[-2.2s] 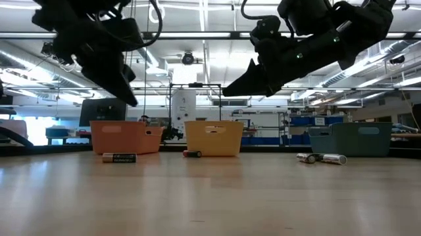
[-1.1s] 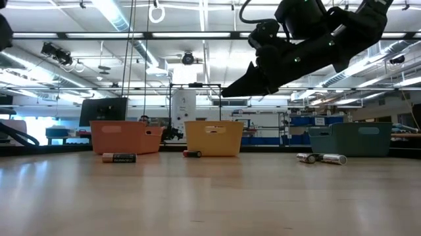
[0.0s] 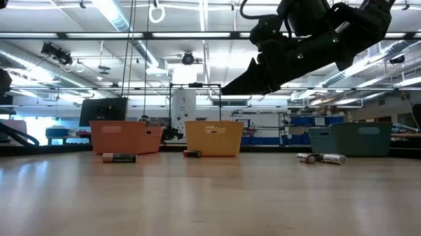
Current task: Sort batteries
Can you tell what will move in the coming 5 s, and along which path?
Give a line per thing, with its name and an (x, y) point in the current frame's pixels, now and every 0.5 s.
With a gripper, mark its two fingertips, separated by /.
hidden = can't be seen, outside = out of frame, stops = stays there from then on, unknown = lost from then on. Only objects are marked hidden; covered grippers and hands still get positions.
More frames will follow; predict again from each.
robot's left gripper: outside outside outside outside (46, 121)/(45, 120) (117, 92)/(118, 91) (125, 130)/(127, 131) (126, 143)/(128, 143) (126, 138)/(128, 139) (145, 102)/(145, 102) (164, 67)/(164, 67)
robot's right gripper: (222, 92)/(222, 92) (222, 91)/(222, 91) (222, 91)/(222, 92) (222, 91)/(222, 91) (222, 91)/(222, 92) (222, 91)/(222, 92) (222, 92)/(222, 92) (222, 92)/(222, 92) (222, 92)/(222, 92) (222, 92)/(222, 92) (233, 108)/(233, 108)

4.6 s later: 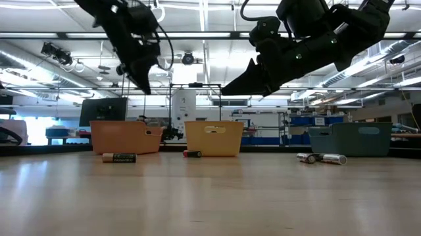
red and black battery: (192, 154) (192, 154) (192, 154) (192, 154) (192, 154) (192, 154) (192, 154) (189, 150) (243, 95) (314, 108) (326, 133)
robot's left gripper: (149, 94)/(149, 94) (164, 65)/(165, 65) (162, 60)/(162, 59) (156, 63)/(156, 62) (156, 63)/(156, 63) (156, 68)/(156, 68) stops
robot's right gripper: (222, 92)/(222, 92) (242, 113)/(242, 114) (254, 105)/(255, 106) (213, 114)/(216, 116) (191, 135)/(199, 137) (193, 143)/(203, 144) (191, 157)/(199, 157) (192, 147)/(195, 148) (250, 94)/(253, 95) (316, 107)/(319, 106) (332, 138)/(336, 137)

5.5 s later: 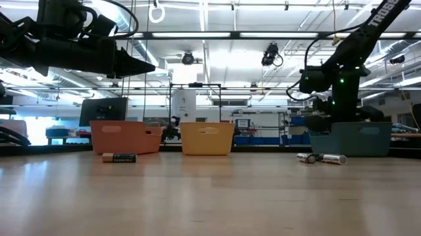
yellow plastic bin: (207, 138) (207, 138) (207, 138) (207, 138) (210, 138) (213, 138) stops
robot's left gripper: (156, 68)/(156, 68) (156, 68)/(156, 68) (155, 73)/(155, 73) (154, 76)/(154, 76) (154, 75)/(154, 75) (153, 76)/(153, 76) (153, 80)/(153, 80) stops
robot's right gripper: (338, 149)/(342, 148) (335, 144)/(347, 141) (259, 106)/(259, 106) (220, 120)/(220, 120) (216, 128)/(217, 128) (220, 137)/(221, 137) (230, 137)/(230, 137) (239, 94)/(239, 94) (276, 108)/(278, 109) (289, 129)/(296, 131) (293, 134)/(304, 137)

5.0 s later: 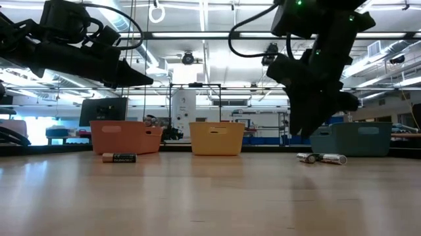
silver battery: (306, 158) (306, 158) (306, 158) (300, 158) (290, 157) (240, 120) (179, 58) (164, 39) (161, 34) (161, 32) (163, 25)
robot's left gripper: (153, 82)/(153, 82) (153, 82)/(153, 82) (153, 83)/(153, 83) (153, 84)/(153, 84) (153, 84)/(153, 84) (156, 60)/(156, 60) (156, 44)/(154, 40) (156, 33)/(149, 21) (170, 27)/(162, 15) (168, 21)/(166, 18) (169, 13)/(167, 10)
robot's right gripper: (293, 134)/(304, 137) (290, 134)/(300, 138) (299, 148)/(307, 148) (299, 165)/(307, 164) (290, 164)/(294, 162) (243, 126)/(245, 125) (173, 54)/(176, 56) (161, 37)/(164, 39) (160, 35)/(163, 36) (159, 33)/(162, 35) (160, 30)/(167, 33)

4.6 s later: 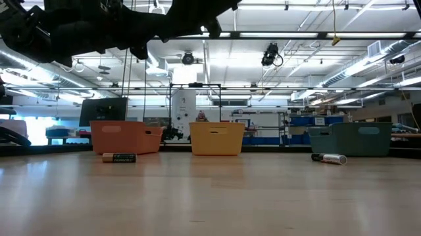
silver battery: (160, 32) (163, 24) (170, 37) (145, 88) hidden hidden hidden hidden hidden hidden hidden
robot's left gripper: (168, 20)/(166, 18) (171, 10)/(170, 7) (180, 33)/(179, 31) (149, 89)/(150, 89) (140, 135)/(141, 135) (135, 140)/(137, 140) (136, 139)/(138, 139) (135, 139)/(138, 140) (146, 123)/(147, 123) (161, 72)/(161, 72) (152, 74)/(152, 74)
robot's right gripper: (159, 33)/(162, 35) (164, 26)/(172, 30) (201, 43)/(209, 41) (218, 72)/(220, 72) (224, 82)/(225, 82) (224, 82)/(225, 81) (224, 81)/(225, 81) (224, 82)/(225, 81) (224, 81)/(225, 81) (227, 97)/(227, 96) (219, 117)/(219, 117)

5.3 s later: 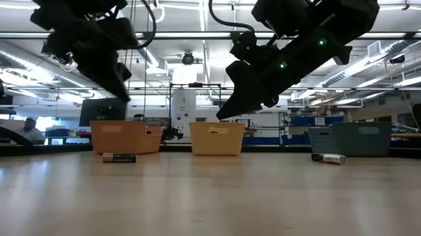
black and copper Duracell battery: (119, 158) (119, 158) (123, 155) (127, 152) (162, 137) (203, 118) hidden hidden hidden hidden hidden
robot's left gripper: (127, 102)/(127, 101) (119, 123)/(113, 118) (121, 159)/(111, 159) (120, 160)/(119, 160) (175, 109)/(175, 110) (208, 109)/(208, 109) (208, 136)/(209, 136) (205, 139)/(206, 140) (204, 140)/(205, 140) (208, 125)/(209, 126) (212, 90)/(212, 90)
robot's right gripper: (219, 116)/(219, 116) (218, 116)/(219, 116) (218, 115)/(218, 115) (218, 115)/(218, 115) (218, 115)/(219, 115) (218, 115)/(218, 115) (218, 115)/(218, 115) (216, 112)/(217, 112) (216, 112)/(217, 112) (216, 112)/(217, 112) (220, 99)/(220, 99)

